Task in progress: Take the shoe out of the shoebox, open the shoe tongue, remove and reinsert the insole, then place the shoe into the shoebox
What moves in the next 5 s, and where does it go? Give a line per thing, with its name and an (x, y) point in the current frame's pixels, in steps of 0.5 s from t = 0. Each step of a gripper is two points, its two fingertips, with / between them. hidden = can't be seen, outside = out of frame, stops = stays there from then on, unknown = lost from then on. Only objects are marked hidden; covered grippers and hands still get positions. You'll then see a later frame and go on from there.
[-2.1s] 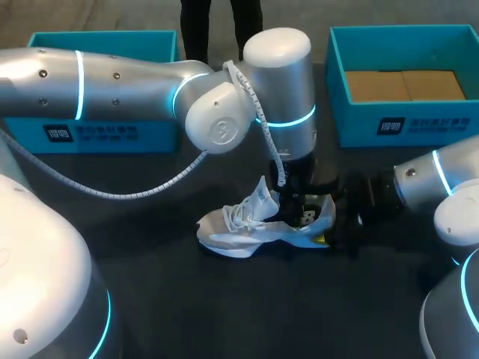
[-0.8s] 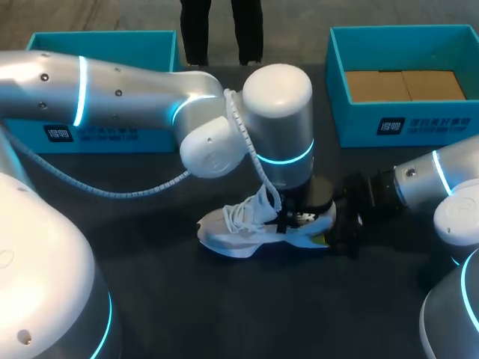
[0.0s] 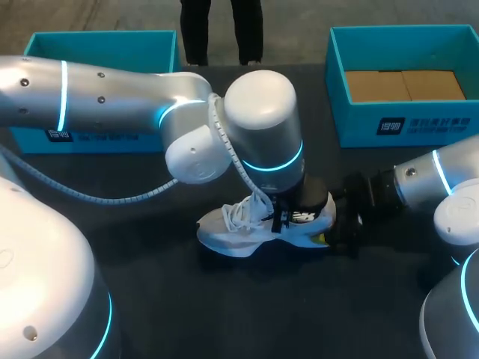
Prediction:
blue and black insole: (272, 223) (274, 219) (275, 216) (276, 214) (278, 211) stops
robot's left gripper: (288, 221)/(288, 222) (288, 211)/(288, 212) (286, 199)/(286, 200) (278, 194)/(278, 195) (286, 192)/(286, 193) (294, 190)/(292, 200) (299, 179)/(294, 198) (302, 178)/(296, 198) (297, 177)/(293, 208) (293, 181)/(292, 218) (301, 183)/(300, 225)

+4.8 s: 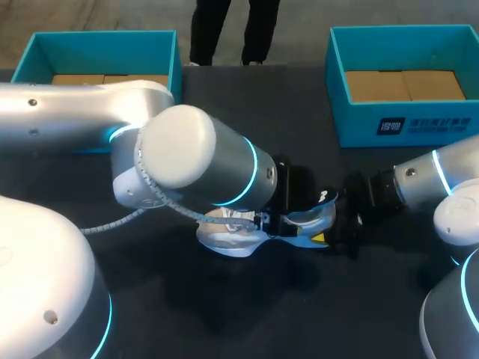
blue and black insole: (281, 212) (281, 212) (281, 212) (281, 212) (281, 212) (281, 210) (291, 206) (305, 194) (318, 176) (329, 153) (334, 122)
robot's left gripper: (298, 183)/(297, 226) (302, 179)/(302, 222) (302, 191)/(305, 220) (307, 194)/(310, 214) (304, 198)/(306, 212) (306, 206)/(307, 208) (315, 199)/(315, 201) (325, 178)/(325, 181) (343, 159)/(343, 161) (356, 135)/(356, 137) (357, 102)/(356, 103)

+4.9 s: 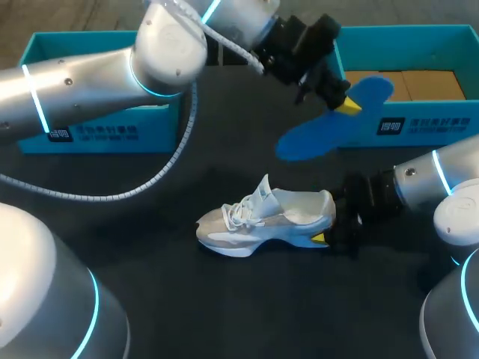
blue and black insole: (335, 123) (330, 117) (326, 116) (326, 120) (330, 119) (333, 121) (332, 125) (324, 130) (317, 123) stops
robot's left gripper: (358, 108)/(357, 110) (351, 89)/(350, 91) (339, 92)/(339, 93) (338, 92)/(338, 93) (343, 87)/(343, 88) (349, 79)/(349, 79) (344, 73)/(345, 73) (335, 76)/(334, 75) (324, 69)/(323, 69) stops

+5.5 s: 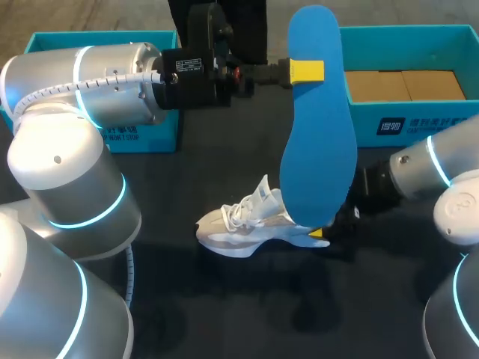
robot's right gripper: (312, 235)/(312, 203) (308, 221)/(309, 188) (308, 221)/(310, 186) (314, 216)/(312, 181) (315, 213)/(313, 177) (314, 213)/(312, 177) (309, 203)/(309, 168) (294, 203)/(294, 169) (288, 215)/(289, 184) (291, 209)/(291, 195) (293, 212)/(295, 192)

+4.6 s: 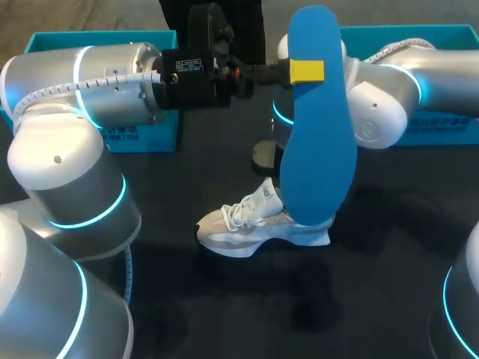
white sneaker: (265, 223) (265, 223) (264, 215) (262, 201) (260, 187) (260, 188) (261, 199) (260, 202) (257, 206) stops
robot's right gripper: (290, 209)/(291, 192) (293, 210)/(294, 195) (294, 203)/(294, 202) (289, 190)/(289, 189) (288, 188)/(289, 188) (282, 202)/(284, 202) (283, 214)/(285, 214) (281, 220)/(282, 220) (276, 225)/(277, 225) (261, 214)/(286, 215) (270, 206)/(306, 205)

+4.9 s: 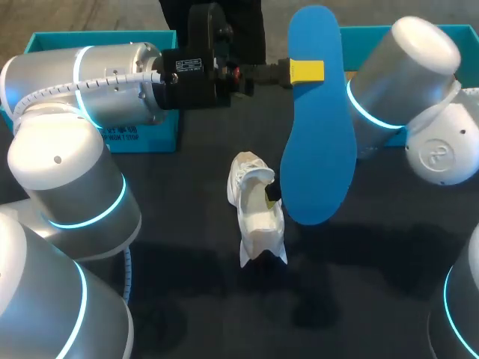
blue and black insole: (318, 123) (318, 123) (318, 123) (318, 123) (300, 123) (279, 119) (278, 117) (275, 118) (276, 129) (284, 108) (293, 105)
robot's left gripper: (324, 70)/(324, 70) (324, 70)/(324, 70) (324, 70)/(324, 70) (324, 70)/(324, 70) (311, 95)/(311, 96) (287, 99)/(286, 101) (286, 100)/(286, 102) (283, 109)/(282, 112) (280, 127)/(280, 129) (295, 118)/(294, 120) (303, 128)/(303, 129)
robot's right gripper: (269, 206)/(304, 206) (269, 203)/(305, 203) (279, 179)/(308, 187) (294, 147)/(311, 164) (304, 131)/(315, 154) (311, 124)/(318, 151) (314, 124)/(320, 150) (319, 110)/(325, 142) (322, 95)/(326, 132) (319, 90)/(322, 129) (315, 85)/(317, 124)

